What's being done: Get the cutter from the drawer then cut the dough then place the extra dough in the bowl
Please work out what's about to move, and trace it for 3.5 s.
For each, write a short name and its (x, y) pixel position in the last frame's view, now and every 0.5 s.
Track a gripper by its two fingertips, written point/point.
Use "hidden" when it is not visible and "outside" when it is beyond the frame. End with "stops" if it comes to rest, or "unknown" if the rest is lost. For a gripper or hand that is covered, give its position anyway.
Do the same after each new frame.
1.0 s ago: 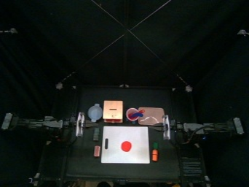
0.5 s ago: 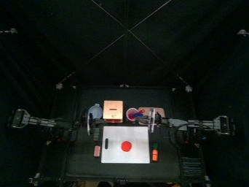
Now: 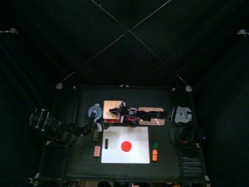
wooden drawer with red front: (113, 114) (113, 114) (113, 114) (113, 114) (113, 114) (113, 115) (113, 119) (113, 123)
left gripper: (112, 124)/(112, 125) (115, 123)/(115, 125) (115, 122)/(115, 124) (115, 121)/(115, 124) (115, 121)/(115, 124) (115, 122)/(115, 124) (115, 126)/(115, 128) (115, 130)/(115, 132)

